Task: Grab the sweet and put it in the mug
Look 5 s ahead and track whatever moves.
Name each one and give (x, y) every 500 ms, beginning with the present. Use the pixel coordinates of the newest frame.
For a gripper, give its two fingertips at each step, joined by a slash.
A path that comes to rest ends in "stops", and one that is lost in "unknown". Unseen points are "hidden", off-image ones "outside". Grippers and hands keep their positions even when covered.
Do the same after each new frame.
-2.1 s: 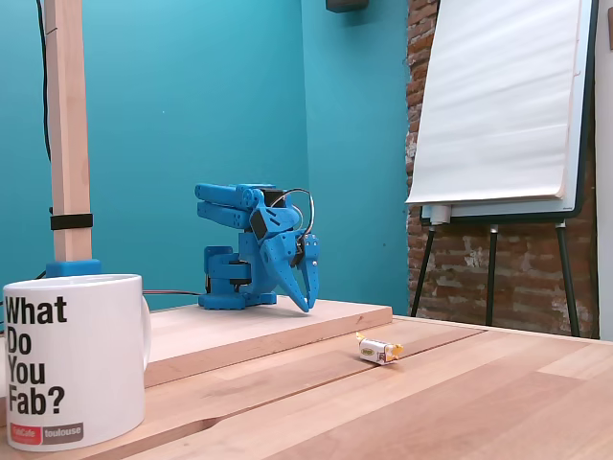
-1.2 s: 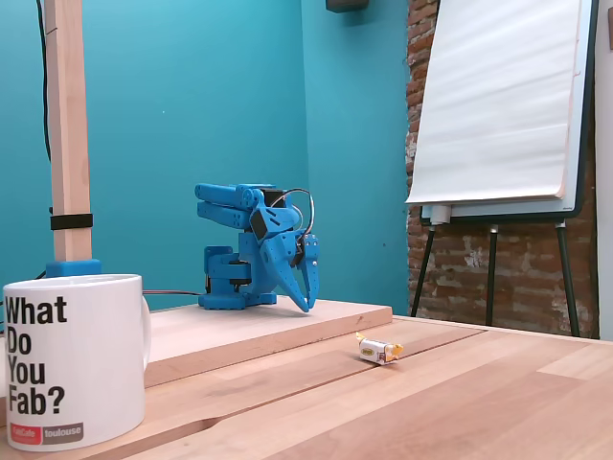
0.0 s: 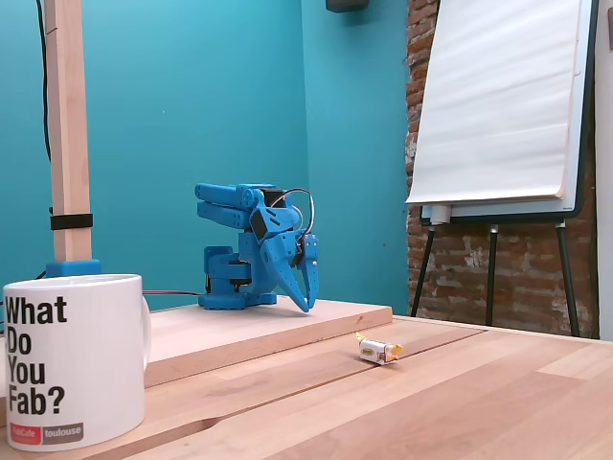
blue robot gripper: (306, 310)/(311, 307) (314, 285)/(318, 281) (321, 259)/(326, 255) (332, 210)/(337, 205) (339, 226)/(343, 222) (328, 261)/(334, 258) (339, 291)/(353, 289) (351, 319)/(383, 315) (366, 339)/(407, 332) (369, 356)/(408, 349) (369, 360)/(396, 351)

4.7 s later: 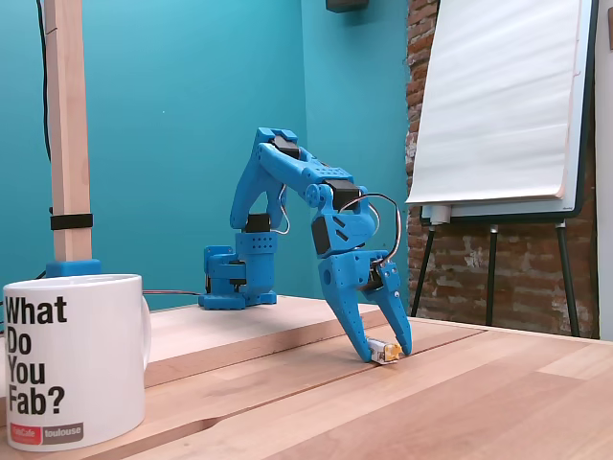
white and yellow wrapped sweet: (381, 350) (380, 350) (400, 293) (342, 180) (168, 128) (63, 154) (60, 148) (59, 154) (51, 179) (50, 187) hidden
blue robot gripper: (368, 360)/(407, 354) (370, 359)/(389, 349) (390, 301)/(407, 290) (331, 191)/(352, 180) (162, 135)/(179, 131) (61, 157)/(71, 159) (54, 155)/(68, 154) (49, 165)/(67, 162) (42, 191)/(61, 187) (42, 199)/(60, 195) (42, 200)/(63, 194)

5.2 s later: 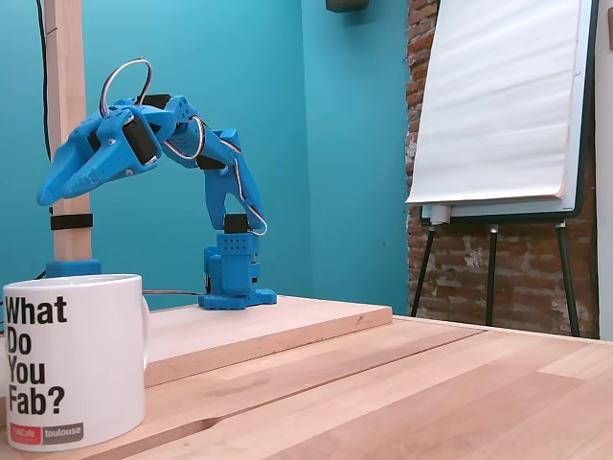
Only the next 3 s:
blue robot gripper: (41, 201)/(65, 194) (44, 174)/(52, 172) (119, 209)/(124, 207) (212, 260)/(217, 257) (288, 301)/(293, 297) (293, 307)/(299, 303) (299, 312)/(304, 308)

